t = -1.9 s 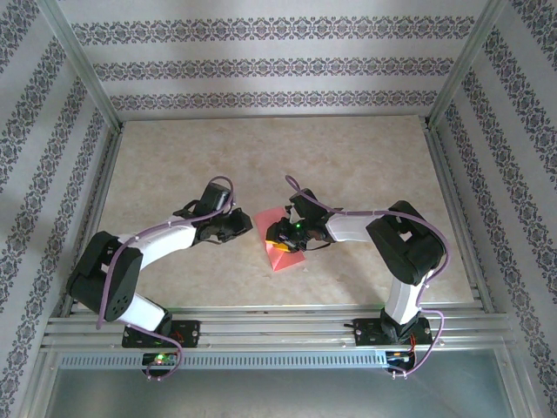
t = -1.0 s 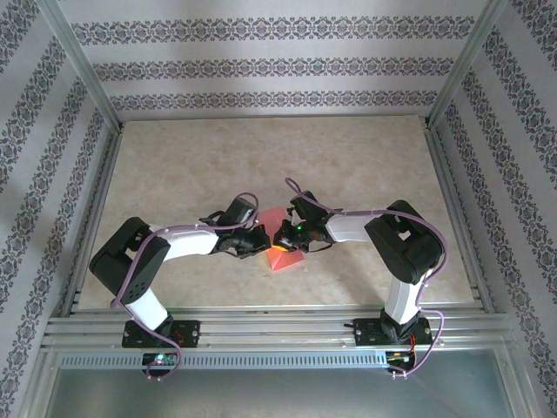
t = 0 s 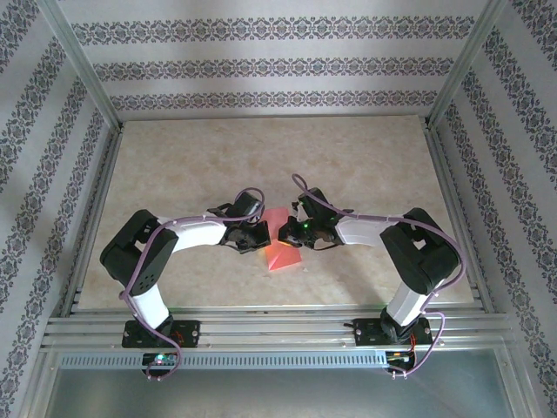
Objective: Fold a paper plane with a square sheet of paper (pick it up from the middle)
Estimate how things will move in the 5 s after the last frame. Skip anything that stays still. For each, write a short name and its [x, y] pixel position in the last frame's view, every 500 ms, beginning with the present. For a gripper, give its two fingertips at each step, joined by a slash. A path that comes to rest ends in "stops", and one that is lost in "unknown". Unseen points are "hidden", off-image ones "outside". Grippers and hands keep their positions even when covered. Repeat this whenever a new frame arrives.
robot's left gripper: [267, 245]/[268, 245] [267, 245]/[268, 244] [268, 244]/[268, 244] [269, 242]/[269, 242] [269, 242]/[270, 242] [270, 242]/[270, 242] [269, 235]/[270, 235] [279, 252]/[281, 251] [278, 259]/[279, 259] [268, 267]/[269, 266] [278, 254]/[279, 254]
robot's right gripper: [278, 240]/[278, 240] [283, 243]/[283, 243] [299, 236]/[300, 236] [285, 239]/[285, 239] [308, 233]/[309, 233] [285, 242]/[285, 242] stops

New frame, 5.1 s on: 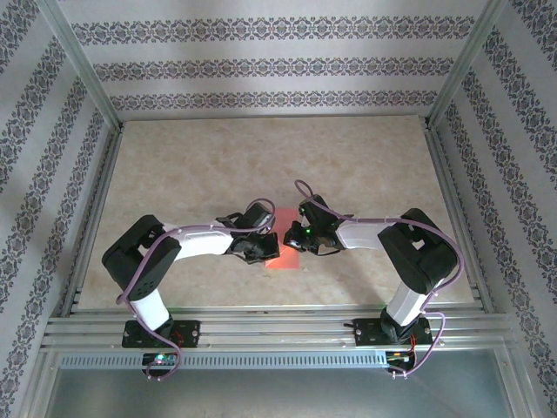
robot's left gripper: [276, 257]/[277, 256] [260, 276]/[260, 276] [269, 256]/[269, 256] [270, 262]/[270, 261] [270, 262]/[270, 262] [270, 262]/[271, 262] [271, 260]/[272, 260] [271, 242]/[276, 240] [269, 243]/[271, 243] stops
robot's right gripper: [286, 244]/[286, 244] [285, 244]/[285, 244] [285, 244]/[285, 244] [285, 244]/[285, 244] [280, 239]/[280, 239] [287, 244]/[287, 244] [314, 225]/[315, 226] [300, 234]/[306, 239] [292, 240]/[299, 245] [289, 237]/[296, 243] [286, 237]/[291, 241]

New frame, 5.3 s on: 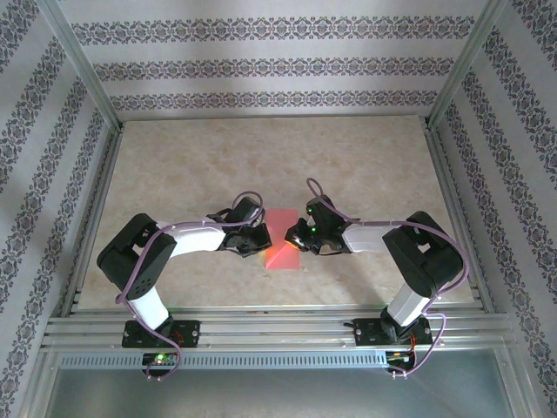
pink folded paper: [282, 239] [282, 226] [274, 199] [270, 194] [271, 193] [271, 196] [253, 207] [235, 217] [234, 222] [234, 222] [246, 226]
robot's left gripper: [267, 246]/[269, 245] [251, 229]/[265, 220] [259, 221]/[270, 205] [265, 208]/[269, 199] [263, 202]/[265, 198] [263, 207]/[263, 206] [234, 203]/[234, 203] [231, 222]/[237, 224] [235, 225]/[256, 223] [177, 239]/[203, 222] [182, 241]/[206, 223]
robot's right gripper: [286, 240]/[288, 241] [286, 221]/[286, 221] [281, 192]/[281, 192] [278, 189]/[278, 189] [278, 192]/[278, 192] [282, 191]/[283, 196] [318, 195]/[331, 205] [333, 200]/[351, 211] [317, 213]/[334, 222] [237, 227]/[249, 229] [235, 231]/[247, 233]

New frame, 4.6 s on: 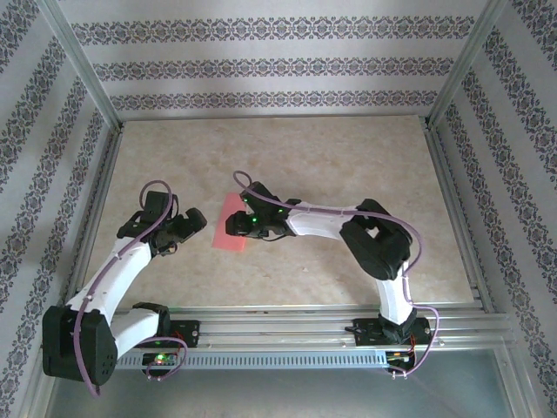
pink folded paper: [234, 222] [249, 227] [264, 232] [270, 234] stops
robot's left gripper: [175, 240]/[200, 223] [185, 240]/[209, 223] [209, 239]/[231, 224] [240, 247]/[257, 234] [249, 255]/[261, 247] [255, 253]/[264, 246] [256, 252]/[267, 244] [263, 247]/[272, 241] [252, 247]/[263, 242] [257, 248]/[265, 244] [257, 242]/[264, 238]
robot's right gripper: [230, 229]/[242, 231] [244, 233]/[255, 235] [271, 239]/[282, 239] [273, 232]/[282, 234] [274, 237]/[284, 240] stops

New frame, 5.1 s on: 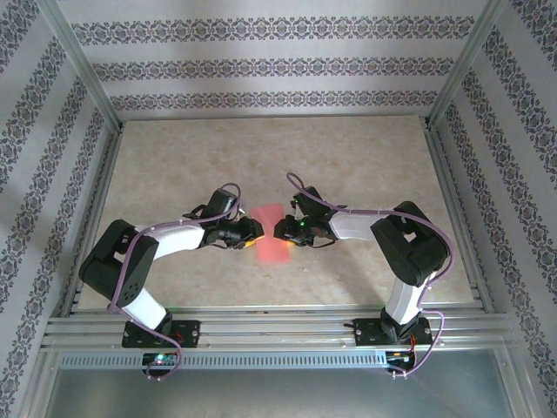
pink folded paper: [271, 233] [271, 233] [270, 230] [270, 227] [270, 226] [269, 226] [259, 234] [258, 240] stops
robot's left gripper: [257, 239]/[264, 235] [260, 241]/[264, 239] [260, 238]/[260, 238] [261, 232]/[262, 232] [262, 232]/[262, 231] [261, 233]/[261, 232] [244, 223]/[253, 216] [257, 226]/[260, 224] [259, 231]/[261, 231] stops
robot's right gripper: [276, 237]/[284, 240] [276, 237]/[284, 240] [274, 225]/[290, 225] [270, 256]/[283, 240] [267, 253]/[275, 241] [268, 245]/[269, 243] [262, 258]/[262, 258] [257, 262]/[257, 261] [263, 253]/[263, 253] [266, 248]/[266, 248] [266, 249]/[267, 248]

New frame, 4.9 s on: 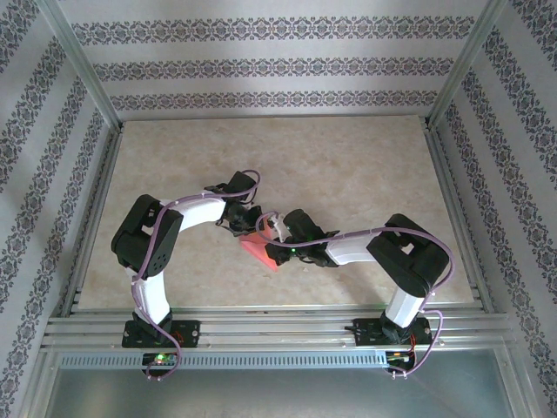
robot's left gripper: [260, 231]/[261, 231] [261, 232]/[262, 231] [261, 232]/[262, 231] [251, 222]/[255, 221] [246, 234]/[249, 232] [257, 243]/[259, 242] [256, 247]/[258, 246] [256, 248]/[258, 246] [253, 242]/[255, 241] [251, 248]/[252, 247] [251, 248]/[252, 247]
robot's right gripper: [267, 249]/[267, 249] [266, 249]/[266, 249] [266, 250]/[267, 249] [266, 249]/[266, 249] [266, 249]/[266, 249] [266, 249]/[266, 249] [266, 248]/[266, 248] [265, 248]/[266, 248] [265, 248]/[265, 248] [265, 248]/[265, 247] [270, 230]/[280, 228]

